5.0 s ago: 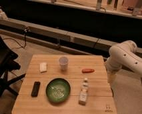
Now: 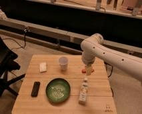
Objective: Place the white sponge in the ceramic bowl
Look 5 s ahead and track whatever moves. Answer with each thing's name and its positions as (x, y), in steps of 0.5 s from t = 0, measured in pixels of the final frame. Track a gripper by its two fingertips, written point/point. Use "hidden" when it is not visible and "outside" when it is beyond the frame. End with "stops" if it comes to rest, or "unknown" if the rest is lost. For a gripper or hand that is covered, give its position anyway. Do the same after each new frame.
robot's right gripper: (88, 74)/(83, 60) (83, 73)/(77, 59) (78, 72)/(73, 59) (74, 71)/(69, 58) (69, 70)/(64, 58) (66, 70)/(60, 57) (62, 69)/(56, 57) (59, 68)/(52, 57) (56, 68)/(48, 57) (53, 67)/(45, 57) (52, 67)/(44, 57)

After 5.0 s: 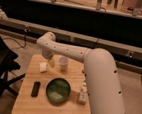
robot's right gripper: (52, 67)/(44, 57) (51, 67)/(42, 57) (51, 66)/(41, 58) (50, 66)/(41, 58) (50, 66)/(40, 58) (50, 67)/(40, 59) (49, 67)/(39, 59) (48, 68)/(39, 60) (48, 68)/(38, 61) (49, 69)/(39, 61) (49, 69)/(39, 62)

